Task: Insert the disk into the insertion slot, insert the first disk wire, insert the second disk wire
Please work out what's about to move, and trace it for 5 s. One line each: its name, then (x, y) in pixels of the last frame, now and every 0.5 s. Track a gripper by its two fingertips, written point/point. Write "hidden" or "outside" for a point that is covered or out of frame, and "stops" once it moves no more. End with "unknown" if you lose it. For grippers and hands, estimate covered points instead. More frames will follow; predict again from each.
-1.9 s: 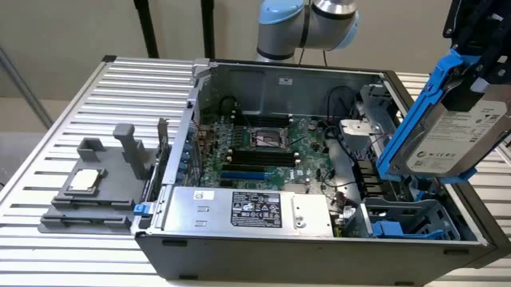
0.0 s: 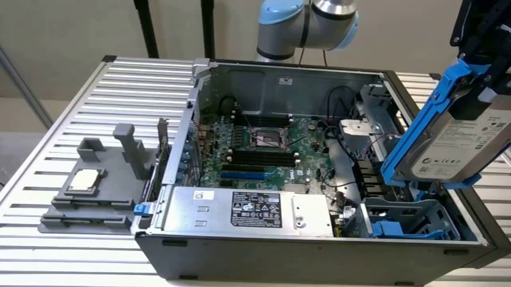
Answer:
hard disk in blue caddy: (462, 132) (466, 140) (468, 143) (469, 152) (468, 159) (462, 163) (456, 167) (450, 171) (449, 174) stops
gripper: (451, 100)/(464, 114) (456, 106)/(468, 122) (457, 111)/(469, 128) (461, 119)/(473, 137) (461, 129)/(473, 147) (456, 136)/(467, 154) (449, 140)/(460, 158) (442, 143)/(453, 161) (442, 146)/(453, 164) stops

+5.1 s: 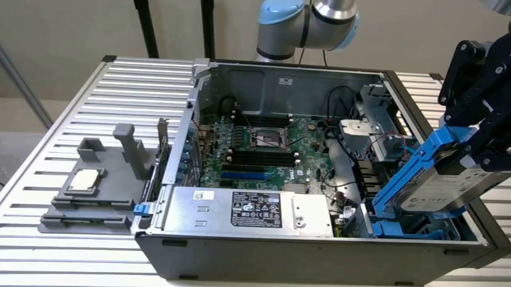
hard disk in blue caddy: (446, 176) (445, 177) (443, 178) (441, 178) (440, 179) (440, 180) (439, 180) (439, 181) stops
gripper: (439, 149)/(450, 167) (438, 150)/(448, 168) (436, 150)/(446, 168) (435, 151)/(445, 168) (434, 152)/(444, 169) (433, 153)/(443, 170) (433, 153)/(443, 171) (432, 154)/(442, 172) (432, 155)/(441, 173) stops

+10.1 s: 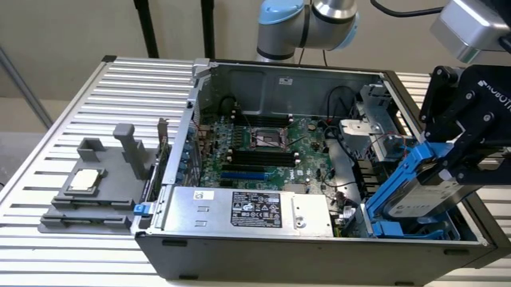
hard disk in blue caddy: (430, 186) (414, 206) (402, 219) (398, 222) (394, 224) stops
gripper: (422, 161)/(432, 178) (422, 162)/(432, 180) (421, 159)/(434, 182) (421, 159)/(434, 182) (421, 159)/(434, 182) (421, 159)/(434, 182) (421, 159)/(434, 182) (430, 160)/(443, 183) (440, 165)/(454, 187) (446, 169)/(459, 191) (446, 173)/(459, 195)

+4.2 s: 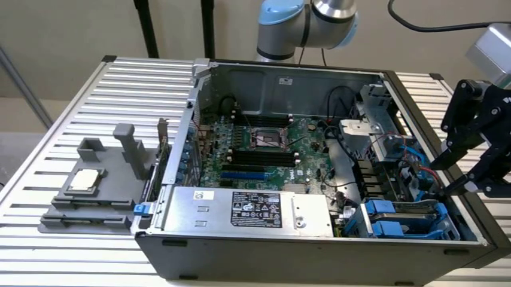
gripper: (443, 166)/(457, 189) (446, 171)/(459, 193) (446, 175)/(459, 196) (446, 184)/(451, 193) (441, 186)/(445, 192) (432, 180)/(435, 185) (423, 174)/(426, 179) (420, 172)/(423, 178) (418, 168)/(425, 181) (416, 169)/(424, 182) (412, 170)/(420, 184)

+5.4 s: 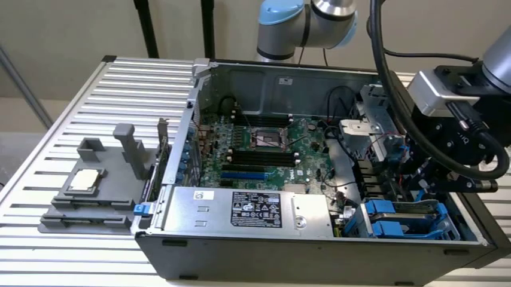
gripper: (410, 172)/(417, 186) (412, 178)/(420, 193) (418, 181)/(425, 196) (426, 181)/(434, 197) (436, 183)/(444, 199) (439, 188)/(448, 204) stops

